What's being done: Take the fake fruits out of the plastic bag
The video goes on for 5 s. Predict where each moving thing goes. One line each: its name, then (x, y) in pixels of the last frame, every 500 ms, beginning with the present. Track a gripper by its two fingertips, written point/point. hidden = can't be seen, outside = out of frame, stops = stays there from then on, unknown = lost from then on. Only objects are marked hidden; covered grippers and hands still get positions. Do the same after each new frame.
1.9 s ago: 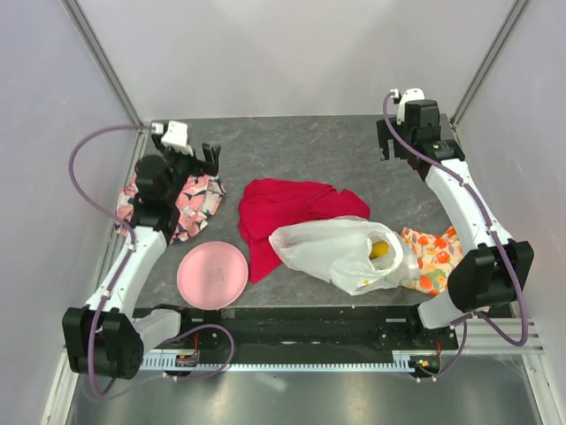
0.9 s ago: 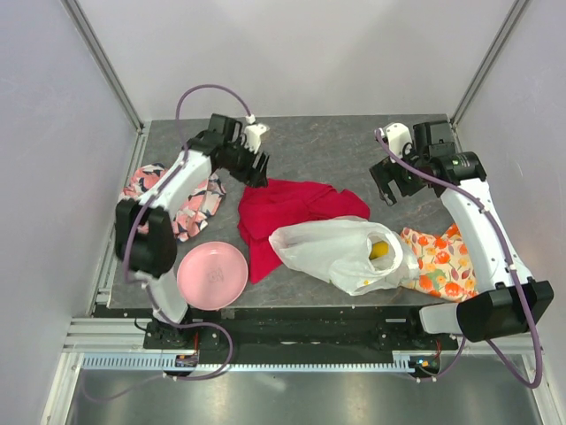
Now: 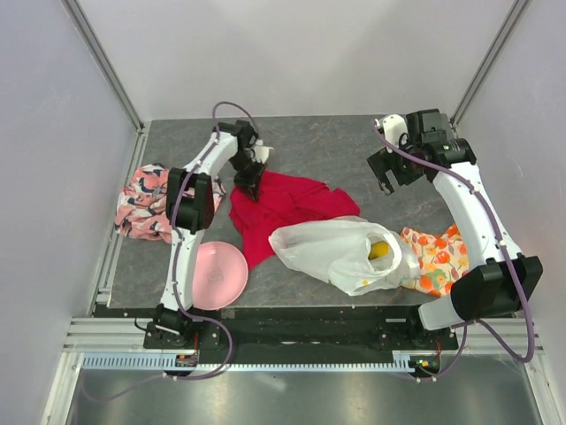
red cloth: (285, 211) (252, 192) stops
white plastic bag: (345, 253) (347, 245) (347, 245) (347, 244) (348, 230) (344, 215) (349, 174) (360, 142) (353, 156) (350, 153) (353, 149)
bumpy light green fruit: hidden (357, 264) (357, 264) (357, 264) hidden hidden hidden (368, 156) (358, 169) stops
round yellow-orange fruit: (378, 251) (380, 251) (380, 251) (380, 251) hidden hidden hidden (385, 159) (379, 175) (372, 176) hidden
dark green avocado: hidden (359, 251) (359, 251) (359, 251) hidden hidden hidden hidden (338, 165) (339, 160) (340, 159)
dark green avocado: hidden hidden hidden hidden hidden hidden hidden hidden (373, 164) (365, 159) (361, 158)
dark red grapes: hidden hidden hidden hidden hidden hidden hidden (348, 127) hidden (338, 140) (335, 140)
small yellow fruit: hidden hidden hidden hidden hidden hidden hidden (365, 136) hidden (359, 147) hidden
robot's left gripper: (256, 201)/(256, 201) (221, 163)/(223, 163) (302, 172)/(300, 199) (339, 185)/(337, 218) (365, 149)/(365, 149) (352, 125)/(352, 125) (325, 81)/(325, 81) (330, 84)/(330, 84) (239, 138)/(260, 159) (225, 246)/(225, 247) (244, 264)/(244, 264)
robot's right gripper: (382, 187)/(408, 170) (386, 180)/(413, 164) (412, 198)/(444, 180) (405, 226)/(432, 203) (388, 216)/(409, 195) (396, 242)/(413, 223) (407, 155)/(407, 155) (402, 157)/(402, 157) (386, 174)/(414, 163) (375, 121)/(406, 102) (378, 123)/(411, 106)

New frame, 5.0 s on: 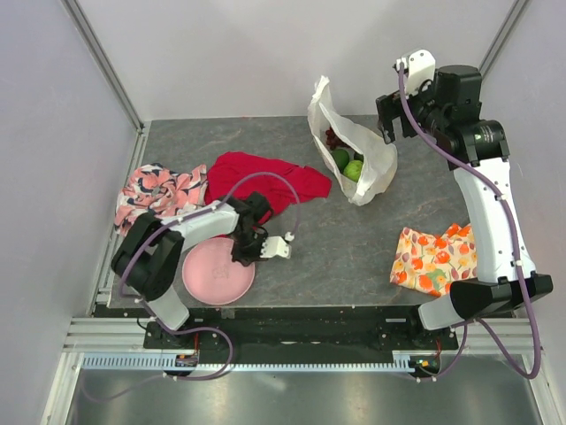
white plastic bag: (353, 149) (353, 149) (353, 149) (352, 149) (353, 153) (354, 156) (341, 186) (340, 187) (340, 184) (337, 180) (336, 180)
pink plate: (218, 271) (289, 248) stops
bumpy light green fruit: (355, 171) (355, 171) (355, 171) hidden hidden (362, 172) (349, 201) (348, 204) (347, 203) (349, 198) (346, 179)
round yellow-orange fruit: hidden hidden hidden hidden hidden (382, 177) (370, 206) (369, 209) (370, 209) (368, 200) (368, 203)
dark green avocado: (340, 159) (340, 161) hidden (340, 161) (343, 159) (346, 158) hidden hidden (329, 189) hidden (336, 193)
dark red grapes: (335, 140) (335, 140) hidden (335, 140) (335, 142) (334, 144) (310, 166) (309, 167) (313, 170) hidden hidden
robot's left gripper: (247, 265)/(247, 265) (331, 249)/(331, 249) (336, 152)/(342, 178) (300, 79)/(319, 99) (319, 95)/(324, 100) (300, 135)/(300, 135) (303, 172)/(303, 172) (296, 162)/(296, 162) (293, 158)/(293, 158) (295, 166)/(295, 166) (297, 166)/(297, 166)
robot's right gripper: (379, 123)/(411, 107) (383, 133)/(415, 118) (375, 142)/(406, 125) (349, 182)/(375, 168) (349, 201)/(374, 192) (411, 195)/(411, 195) (393, 157)/(418, 143) (342, 200)/(345, 197) (348, 218)/(359, 206) (339, 209)/(355, 195) (344, 185)/(358, 172)

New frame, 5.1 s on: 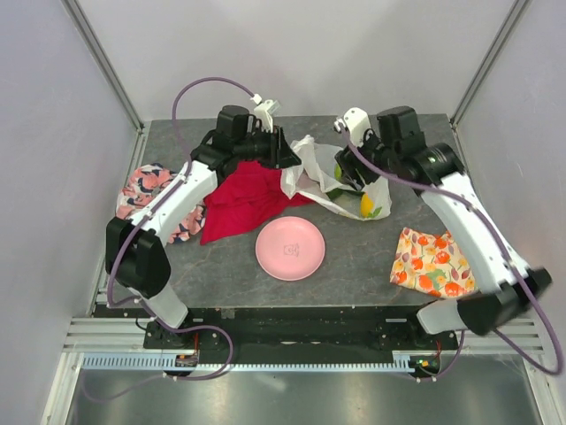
bumpy light green fruit: (345, 174) (290, 224) (275, 242) (269, 246) stops
round yellow-orange fruit: (368, 205) hidden hidden hidden (369, 207) (368, 206) (369, 204) (371, 201) (348, 170) (294, 207) (275, 229)
dark green avocado: (336, 193) hidden hidden hidden (351, 192) hidden hidden hidden (331, 185) hidden hidden
robot's left gripper: (296, 160)/(300, 161) (249, 121)/(267, 123) (230, 114)/(249, 119) (232, 118)/(251, 123) (236, 119)/(254, 124) (248, 123)/(263, 129) (252, 129)/(266, 134) (254, 132)/(268, 137) (255, 130)/(269, 134) (247, 126)/(262, 132) (215, 112)/(234, 118)
robot's right gripper: (342, 178)/(356, 162) (293, 229)/(295, 208) (276, 246)/(276, 228) (267, 253)/(270, 230) (329, 209)/(336, 186) (341, 207)/(346, 200) (364, 216)/(379, 198) (366, 208)/(376, 195) (352, 165)/(369, 149) (294, 218)/(298, 196) (282, 237)/(285, 218)

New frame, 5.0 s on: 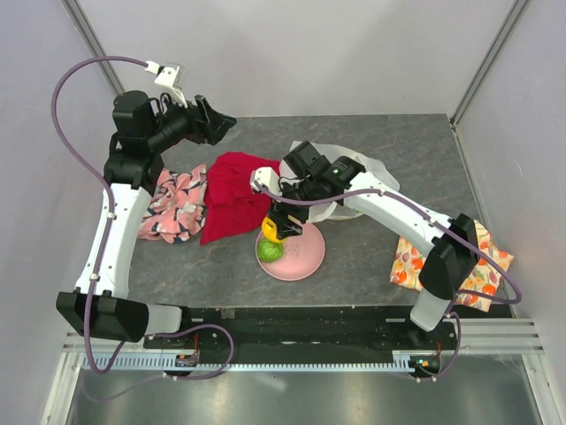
round yellow-orange fruit: (274, 229) (287, 228) (283, 228) (278, 230) stops
dark green avocado: hidden hidden hidden hidden hidden (331, 194) hidden hidden (352, 192) (337, 186) (348, 187)
robot's left gripper: (216, 113)/(235, 119) (217, 112)/(236, 118) (219, 114)/(237, 120) (224, 119)/(242, 125) (295, 196)/(305, 214) (306, 219)/(306, 219) (300, 181)/(300, 181) (303, 175)/(303, 175) (300, 169)/(300, 169) stops
robot's right gripper: (279, 235)/(282, 215) (288, 233)/(294, 218) (280, 234)/(288, 215) (305, 188)/(318, 160) (323, 187)/(344, 169) (340, 179)/(346, 174) (383, 217)/(405, 198) (330, 182)/(337, 174) (337, 196)/(344, 189) (353, 192)/(369, 176) (355, 194)/(367, 182)

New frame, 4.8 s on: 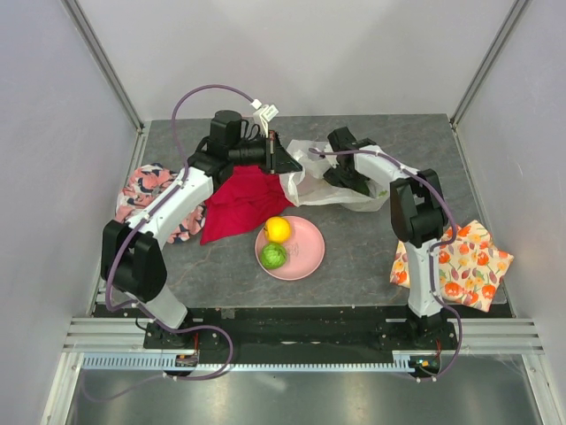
white plastic bag: (334, 178) (332, 173) (331, 179) (330, 172) (332, 179) (330, 190) (325, 198) stops
dark green avocado: (358, 187) (338, 186) (330, 198) (331, 166) (318, 169) (314, 175) hidden hidden (331, 215) (332, 216) (331, 220)
dark red grapes: hidden (327, 166) (329, 175) (327, 183) (334, 180) hidden hidden hidden hidden hidden hidden
small yellow fruit: hidden (348, 180) hidden hidden (351, 201) hidden hidden hidden (345, 212) (345, 212) hidden
robot's left gripper: (302, 167)/(302, 167) (302, 166)/(302, 166) (306, 151)/(306, 151) (306, 147)/(306, 147) (308, 139)/(308, 139) (298, 168)/(298, 168) (288, 170)/(288, 170) (288, 163)/(288, 163) (290, 159)/(290, 159) stops
robot's right gripper: (352, 195)/(368, 179) (357, 187)/(370, 175) (344, 202)/(355, 189) (334, 186)/(346, 173) (356, 139)/(368, 131) (332, 206)/(341, 194) (333, 251)/(338, 235) (330, 214)/(345, 192) (314, 187)/(326, 168) (318, 220)/(325, 209) (322, 222)/(336, 205)

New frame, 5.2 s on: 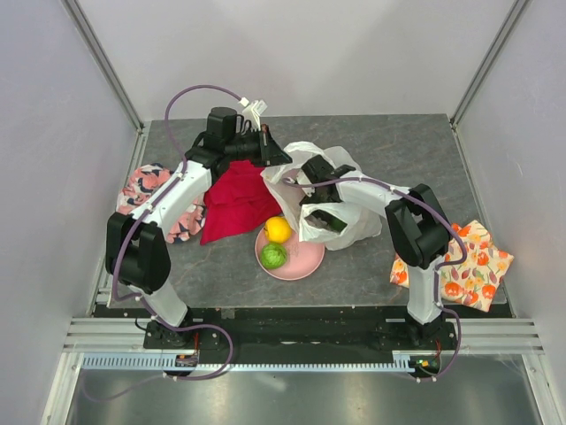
white plastic bag: (325, 195) (329, 188) (331, 186) (329, 183) (330, 183) (329, 184) (327, 184) (329, 185) (329, 180) stops
dark green avocado: (331, 221) (317, 179) (299, 212) (308, 232) (305, 239) stops
dark green avocado: hidden hidden hidden hidden hidden hidden hidden hidden hidden (302, 187) (277, 205)
dark red grapes: hidden hidden hidden hidden hidden (344, 193) (339, 188) (331, 183) (326, 178) hidden hidden
robot's left gripper: (291, 159)/(291, 159) (294, 149)/(294, 149) (295, 135)/(295, 135) (291, 131)/(291, 131) (290, 129)/(290, 129) (290, 130)/(290, 130) (286, 136)/(286, 136) (291, 154)/(291, 154) (296, 152)/(296, 152) (303, 135)/(303, 135) (297, 130)/(297, 130)
robot's right gripper: (327, 222)/(339, 207) (325, 190)/(337, 171) (281, 212)/(287, 192) (293, 237)/(301, 222) (296, 241)/(307, 221) (304, 198)/(312, 176) (310, 195)/(319, 186) (304, 184)/(321, 172) (316, 177)/(329, 168) (311, 203)/(320, 187) (278, 213)/(279, 190)

